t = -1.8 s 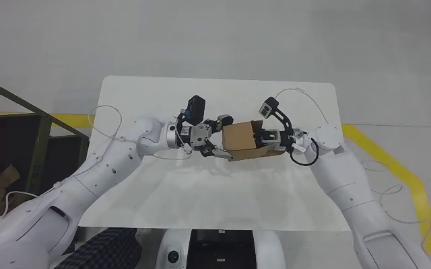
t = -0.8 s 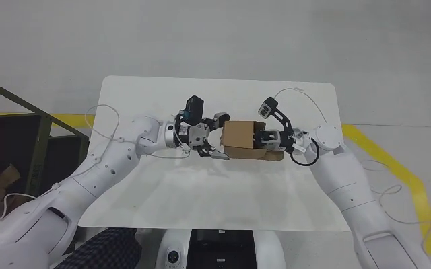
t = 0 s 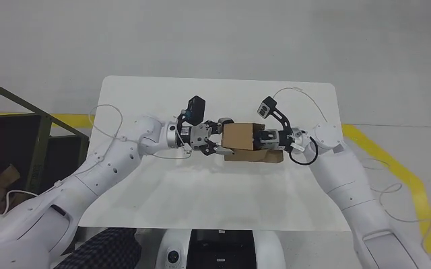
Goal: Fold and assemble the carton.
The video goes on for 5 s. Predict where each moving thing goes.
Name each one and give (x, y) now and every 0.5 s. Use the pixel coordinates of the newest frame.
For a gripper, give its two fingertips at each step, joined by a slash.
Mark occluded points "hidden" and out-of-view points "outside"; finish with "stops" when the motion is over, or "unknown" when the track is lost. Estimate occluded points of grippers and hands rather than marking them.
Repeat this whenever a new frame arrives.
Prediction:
robot's left gripper: (234, 124)/(233, 155) (229, 123)/(229, 152) (228, 123)/(227, 152) (230, 126)/(229, 156) (232, 127)/(230, 157) (227, 118)/(226, 158) (209, 108)/(212, 148) (215, 109)/(219, 149) (218, 109)/(222, 147) (222, 109)/(226, 148) (223, 108)/(227, 147)
robot's right gripper: (234, 139)/(234, 139) (250, 127)/(242, 143) (255, 128)/(248, 140) (253, 129)/(245, 141) (240, 134)/(237, 141) (237, 138)/(237, 139) (241, 137)/(241, 137) (238, 139)/(238, 139) stops

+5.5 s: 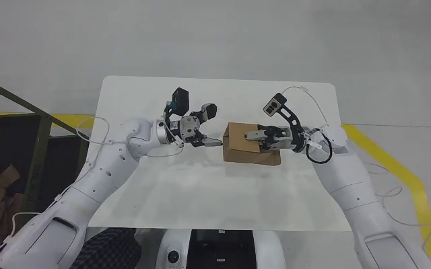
robot's left gripper: (216, 108)/(221, 146) (224, 116)/(227, 158) (229, 121)/(229, 163) (233, 124)/(233, 163) (235, 130)/(235, 157) (233, 129)/(233, 155) (231, 127)/(232, 154) (236, 133)/(236, 160) stops
robot's right gripper: (245, 136)/(245, 136) (242, 135)/(242, 135) (244, 132)/(244, 132) (243, 133)/(243, 133) (242, 132)/(242, 132) (257, 121)/(242, 136) (257, 127)/(254, 130) (245, 135)/(244, 135) (238, 136)/(238, 136) (232, 137)/(232, 137) (237, 137)/(237, 137)

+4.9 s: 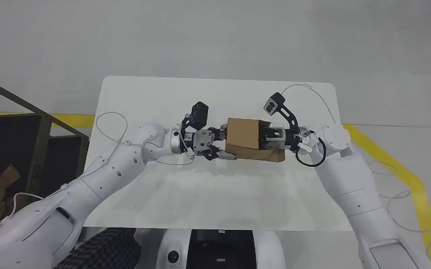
robot's left gripper: (236, 131)/(236, 158) (238, 132)/(237, 159) (239, 133)/(239, 160) (240, 133)/(239, 160) (234, 126)/(232, 166) (222, 111)/(223, 150) (223, 106)/(227, 140) (225, 108)/(229, 142) (220, 104)/(224, 138) (229, 117)/(230, 160) (233, 123)/(233, 164)
robot's right gripper: (238, 135)/(238, 135) (232, 138)/(232, 138) (233, 139)/(233, 139) (232, 140)/(232, 140) (235, 139)/(235, 140) (236, 140)/(235, 140) (232, 142)/(232, 142) (230, 142)/(230, 142) (233, 141)/(232, 141) (235, 140)/(235, 140) (233, 143)/(233, 143)

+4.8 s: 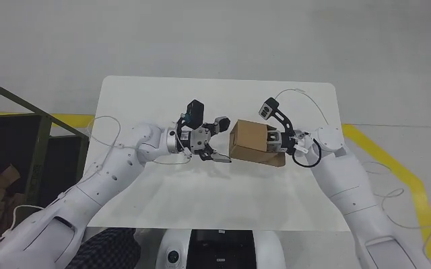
brown cardboard carton: (255, 143) (253, 145) (251, 144) (249, 142) (246, 139) (239, 134) (232, 128) (231, 129) (234, 134) (237, 139) (239, 141)
robot's left gripper: (229, 122)/(230, 163) (236, 126)/(235, 166) (240, 134)/(240, 160) (239, 134)/(239, 160) (234, 130)/(234, 156) (224, 124)/(225, 150) (212, 116)/(215, 141) (214, 120)/(217, 147) (217, 128)/(219, 155) (223, 129)/(223, 157) (223, 130)/(224, 158)
robot's right gripper: (235, 140)/(235, 140) (232, 143)/(231, 143) (231, 144)/(231, 144) (232, 141)/(232, 141) (235, 139)/(235, 139) (247, 132)/(247, 132) (263, 129)/(263, 130) (248, 143)/(247, 143) (245, 142)/(245, 142) (244, 139)/(244, 139) (260, 117)/(260, 117)

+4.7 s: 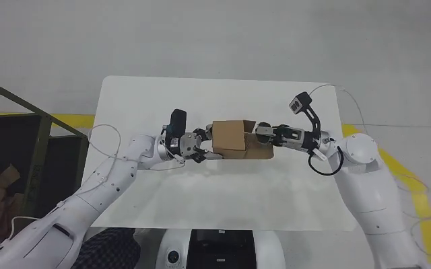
robot's left gripper: (222, 129)/(223, 157) (223, 131)/(224, 159) (224, 130)/(225, 158) (223, 129)/(224, 157) (220, 127)/(221, 155) (222, 130)/(223, 157) (224, 132)/(226, 159) (226, 135)/(227, 161) stops
robot's right gripper: (255, 130)/(255, 130) (254, 117)/(254, 118) (241, 131)/(241, 131) (256, 123)/(256, 123) (272, 133)/(272, 133) (254, 135)/(253, 135) (258, 131)/(258, 131) (265, 129)/(265, 130) (264, 126)/(264, 127) (288, 108)/(288, 108) (253, 132)/(253, 132)

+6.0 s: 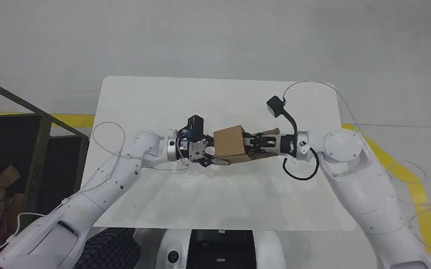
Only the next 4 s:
robot's left gripper: (229, 139)/(229, 163) (225, 137)/(226, 161) (226, 137)/(227, 161) (228, 142)/(229, 166) (228, 140)/(229, 163) (226, 141)/(227, 164) (225, 141)/(226, 164) (226, 141)/(227, 164) (222, 132)/(223, 170)
robot's right gripper: (236, 142)/(236, 142) (261, 128)/(261, 128) (275, 138)/(275, 138) (259, 140)/(259, 140) (270, 134)/(270, 134) (280, 127)/(278, 134) (270, 139)/(272, 144) (265, 143)/(265, 143) (260, 144)/(260, 145)

